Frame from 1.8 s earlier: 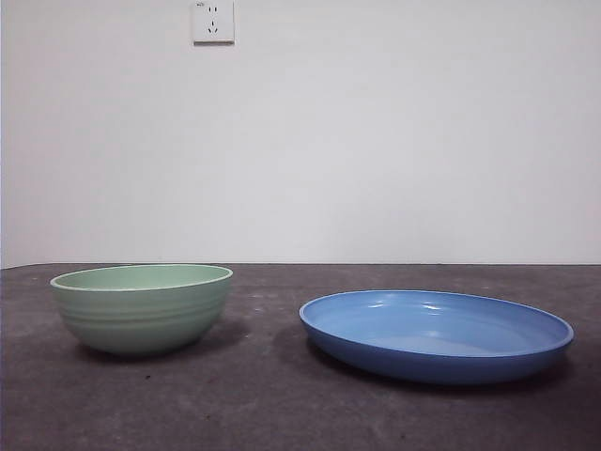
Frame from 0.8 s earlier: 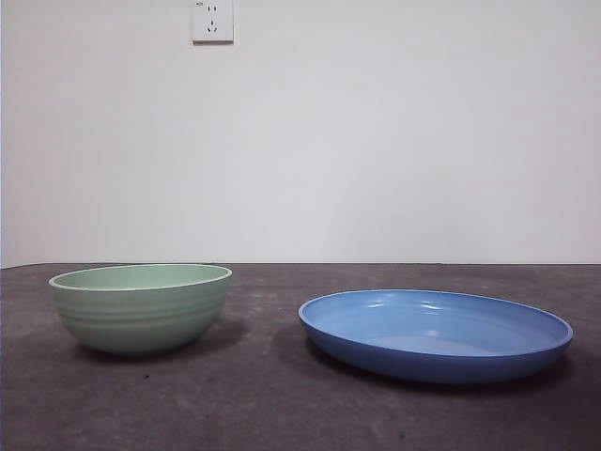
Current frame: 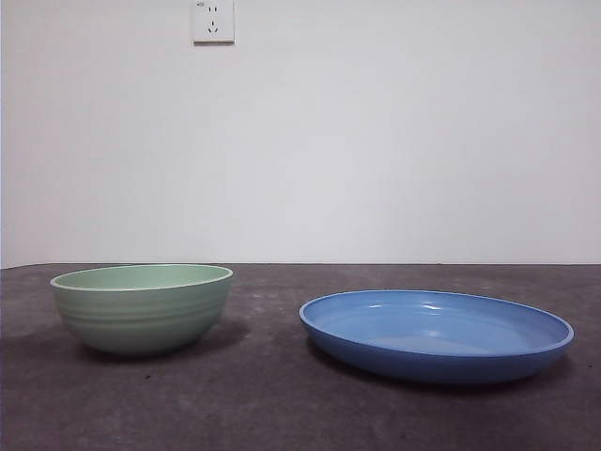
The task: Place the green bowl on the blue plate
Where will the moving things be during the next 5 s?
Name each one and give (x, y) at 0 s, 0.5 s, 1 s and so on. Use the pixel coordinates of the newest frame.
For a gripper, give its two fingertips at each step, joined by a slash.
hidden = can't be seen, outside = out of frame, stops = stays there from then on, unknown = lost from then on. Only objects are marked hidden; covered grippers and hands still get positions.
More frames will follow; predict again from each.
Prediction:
green bowl: (141, 308) (141, 308) (141, 308) (141, 308) (141, 308) (141, 308) (141, 308) (141, 308) (141, 308) (165, 274) (213, 237)
left gripper: outside outside outside (30, 22)/(66, 0) (5, 84)/(71, 24) (0, 190)/(86, 143) (21, 272)/(119, 246) (31, 295)/(129, 281) (47, 315)/(96, 306) (81, 265)/(109, 264) (137, 213)/(153, 218)

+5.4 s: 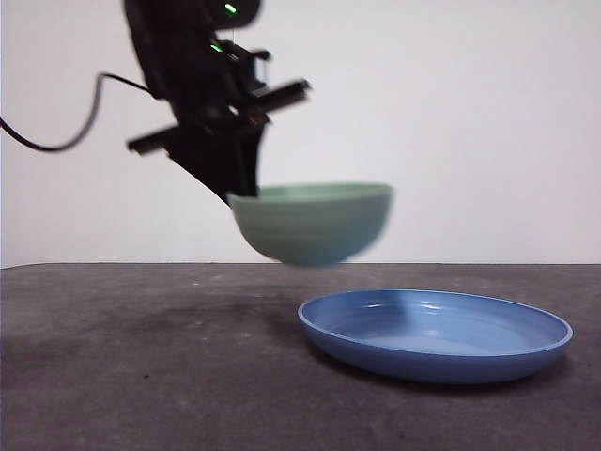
green bowl: (311, 224) (394, 285) (415, 300) (419, 304) stops
left gripper: (235, 210)/(249, 212) (313, 268)/(325, 270) (315, 274)/(360, 270) (297, 267)/(385, 255) (225, 54)/(315, 3) outside outside outside outside outside outside
right gripper: outside outside outside outside outside outside outside outside (542, 73)/(599, 127) (519, 138)/(589, 195) (507, 224)/(569, 271)

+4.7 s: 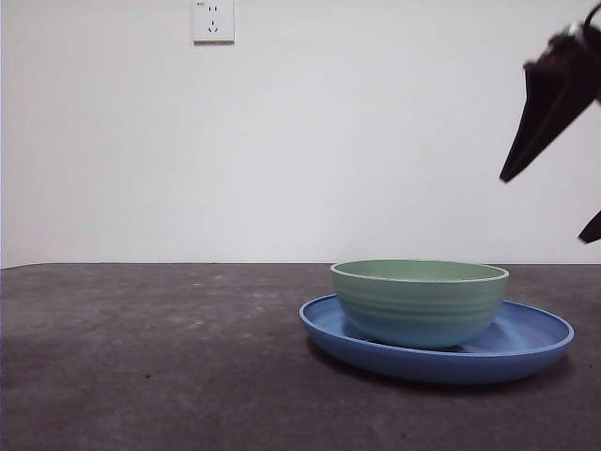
green bowl: (419, 304) (419, 304) (419, 304) (419, 304) (421, 304) (339, 244) (256, 286) (261, 301) stops
blue plate: (436, 336) (436, 336) (436, 336) (436, 336) (439, 338) (352, 274) (267, 320) (272, 335) stops
right gripper: (503, 180)/(581, 240) (509, 251)/(561, 291) (513, 303)/(543, 325) (518, 322)/(534, 331) (523, 332)/(531, 335) (441, 266)/(448, 270) (371, 304)/(379, 308) (368, 297)/(384, 308) (397, 182)/(442, 210) outside outside

